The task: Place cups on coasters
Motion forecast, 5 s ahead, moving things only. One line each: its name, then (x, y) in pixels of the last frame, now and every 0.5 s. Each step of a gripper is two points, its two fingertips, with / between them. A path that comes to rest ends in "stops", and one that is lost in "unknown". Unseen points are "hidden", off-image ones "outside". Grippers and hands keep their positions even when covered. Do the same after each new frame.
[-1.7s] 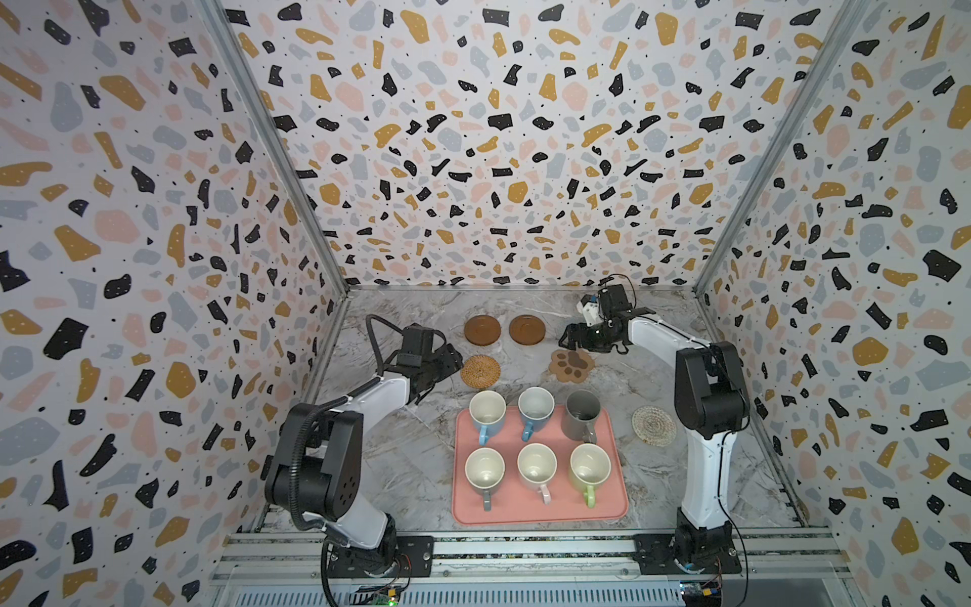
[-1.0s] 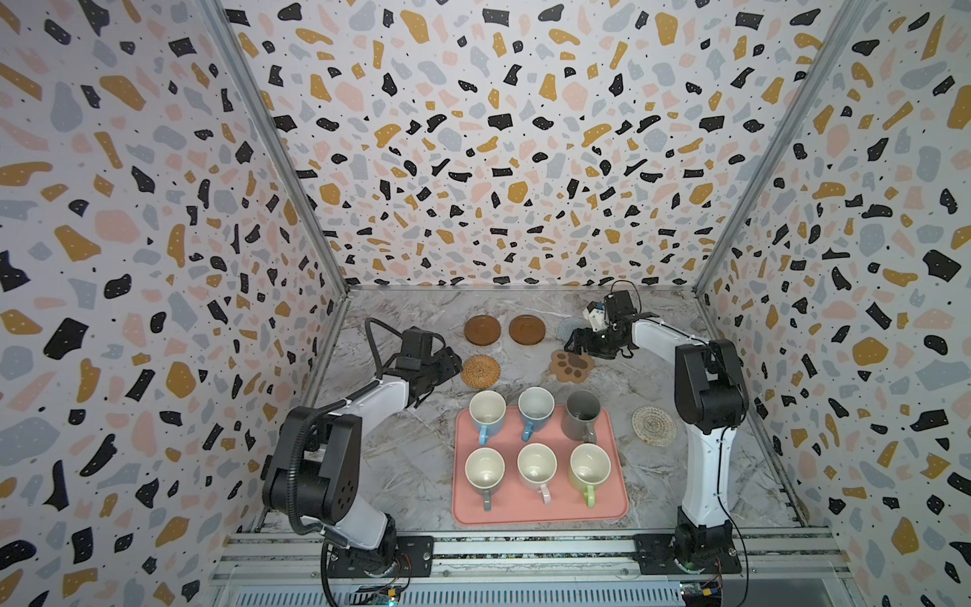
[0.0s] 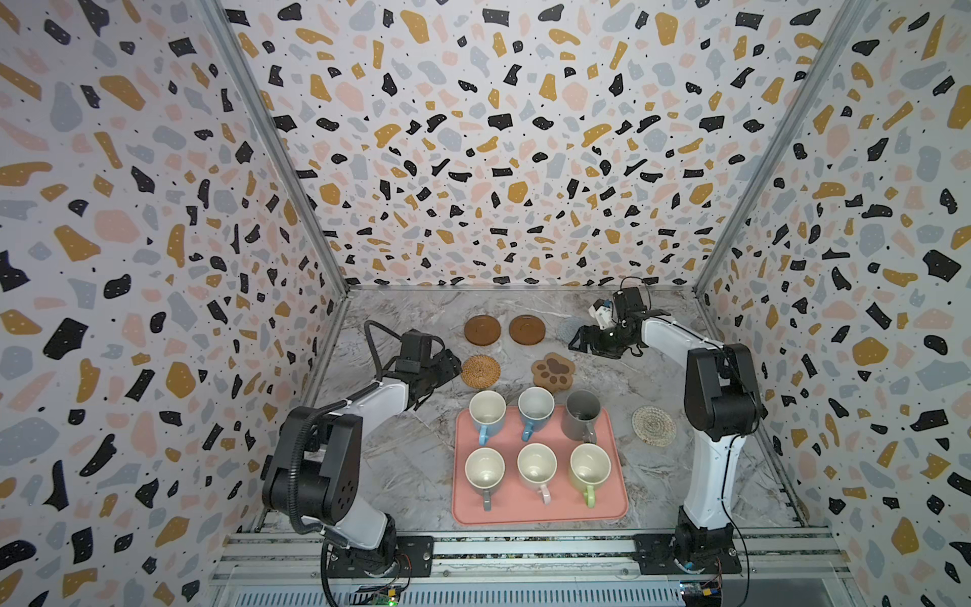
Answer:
paw print coaster: (554, 372) (550, 372) (545, 372) (543, 372) (542, 372) (540, 372) (540, 372) (533, 374) stops
right gripper: (573, 352)/(569, 346) (567, 358)/(558, 350) (560, 364)/(547, 354) (563, 366)/(548, 356) (570, 367)/(552, 357) (574, 373)/(555, 363) (566, 377)/(549, 366) (553, 370)/(537, 360) (550, 356)/(536, 347) (549, 340)/(540, 332) (541, 351)/(531, 342)

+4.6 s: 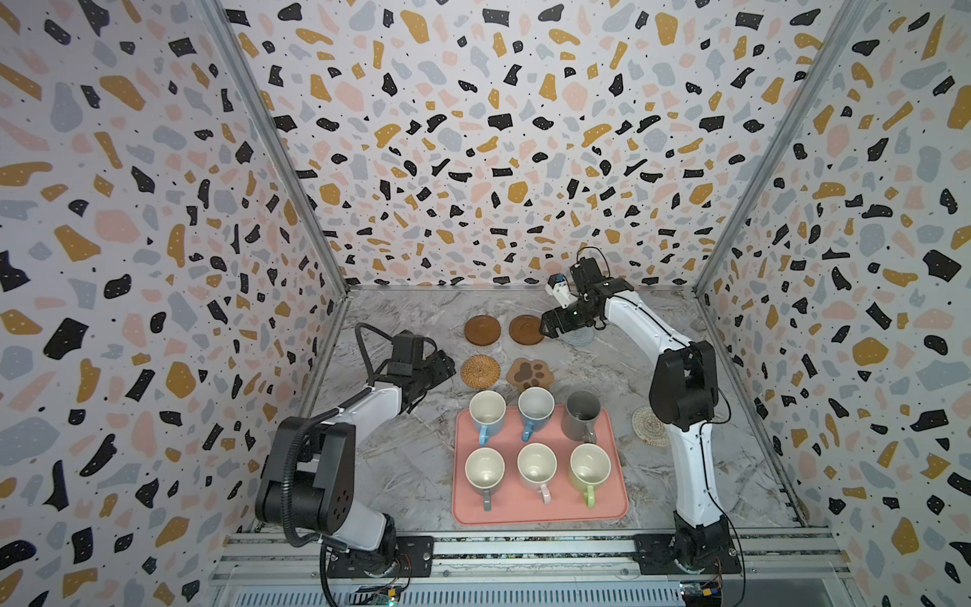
right gripper: (549, 337)/(540, 329) (539, 355)/(529, 345) (529, 372)/(517, 362) (519, 390)/(505, 378) (520, 383)/(507, 371) (520, 376)/(508, 364) (546, 379)/(536, 367) (552, 387)/(540, 373) (552, 385)/(540, 372) (562, 385)/(551, 373) (588, 387)/(580, 376)

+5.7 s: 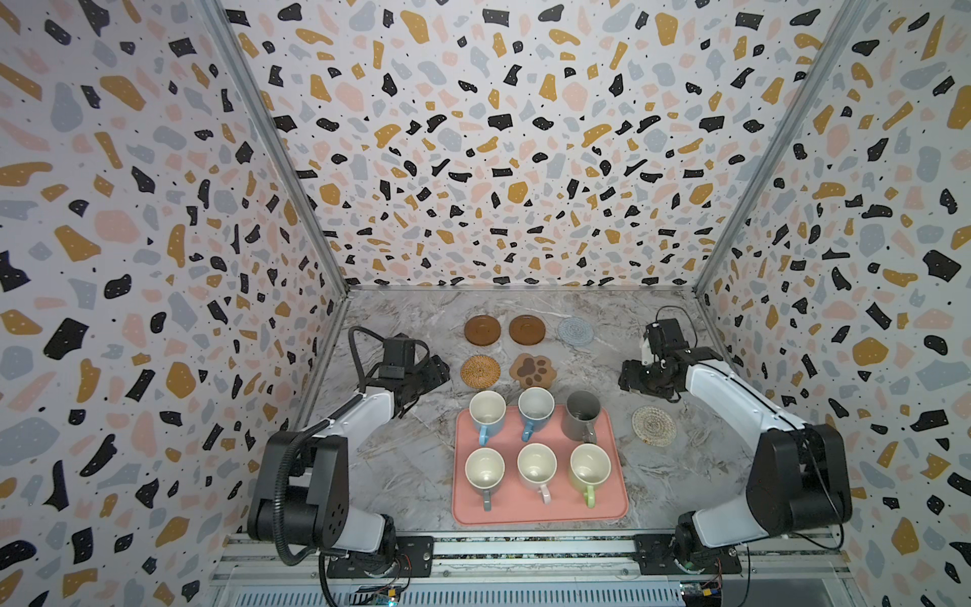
cream woven coaster: (654, 425) (649, 420) (630, 394) (611, 382) (593, 375) (582, 372) stops
right gripper: (624, 390)/(619, 381) (635, 411)/(628, 402) (624, 394)/(617, 385) (606, 383)/(598, 374) (587, 376)/(579, 368) (577, 373)/(570, 366) (577, 373)/(569, 366) (578, 366)/(568, 358) (599, 349)/(589, 340) (611, 348)/(602, 336) (609, 358)/(599, 345)

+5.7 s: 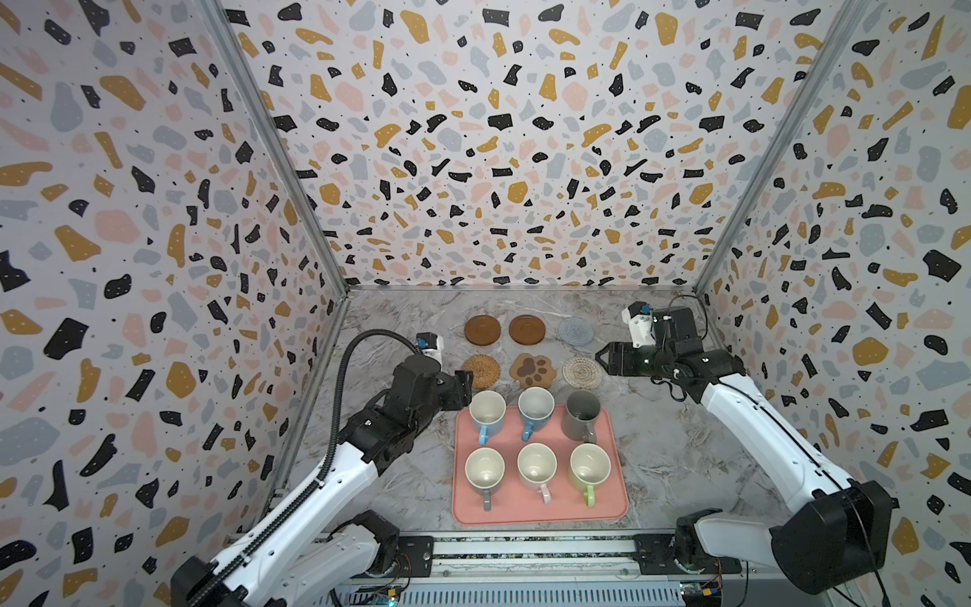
dark gray mug: (581, 416) (581, 416) (581, 416) (581, 416) (581, 416) (581, 416) (581, 416) (581, 414) (581, 412) (581, 405) (584, 376)
left gripper: (470, 398)/(470, 375) (475, 412)/(476, 389) (480, 423)/(482, 401) stops
right gripper: (605, 373)/(595, 357) (595, 410)/(587, 395) (587, 441)/(581, 427) (589, 443)/(581, 431) (590, 443)/(581, 433) (590, 442)/(583, 433) (590, 442)/(584, 434) (590, 440)/(584, 433) (589, 437)/(583, 431) (589, 431)/(583, 425) (592, 404)/(586, 398)

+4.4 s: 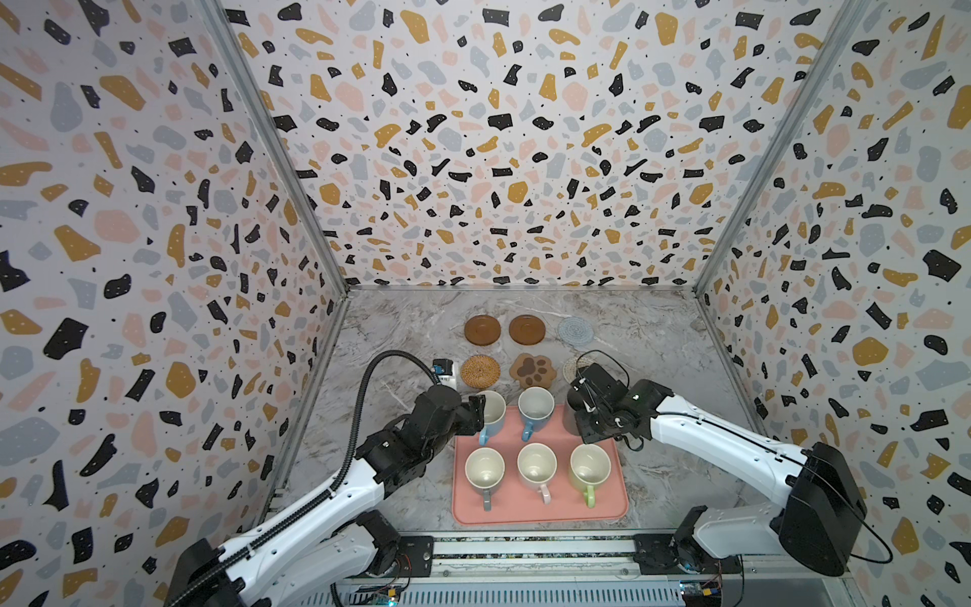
dark gray mug: (581, 410) (583, 382) (583, 357) (584, 337) (586, 317) stops
right gripper: (589, 436)/(583, 429) (591, 410)/(585, 404) (590, 382)/(584, 376) (589, 357)/(583, 351) (589, 332)/(583, 326) (585, 330)/(579, 324) (584, 331)/(578, 325) (585, 331)/(577, 324) (589, 329)/(577, 320) (594, 329)/(584, 318) (599, 329)/(591, 316)

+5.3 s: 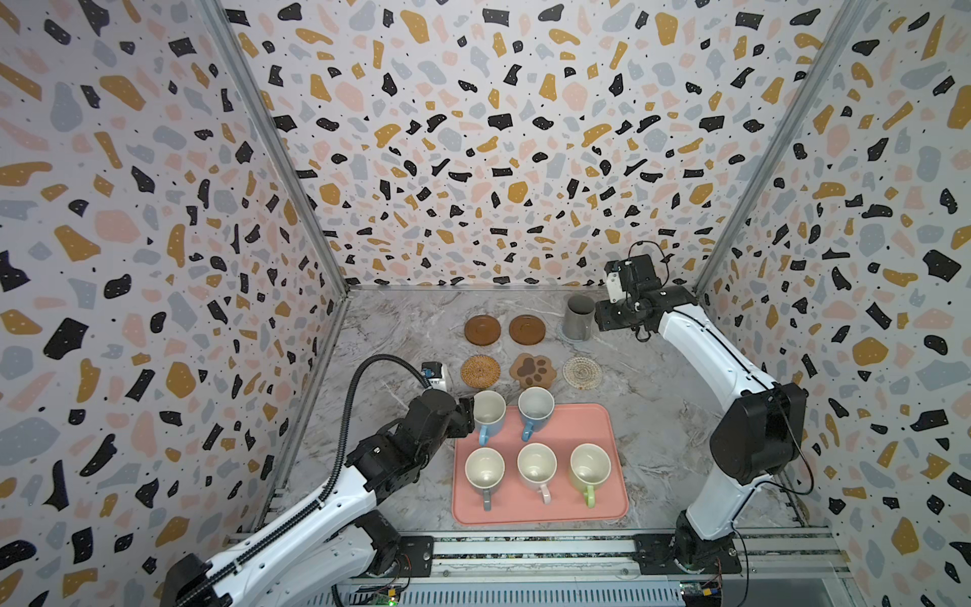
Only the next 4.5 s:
right gripper: (602, 329)/(595, 314) (569, 376)/(562, 361) (543, 418)/(535, 402) (533, 440)/(524, 424) (529, 442)/(520, 428) (528, 442)/(520, 430) (533, 442)/(525, 433) (541, 441)/(534, 434) (550, 439)/(544, 433) (554, 438)/(548, 432)

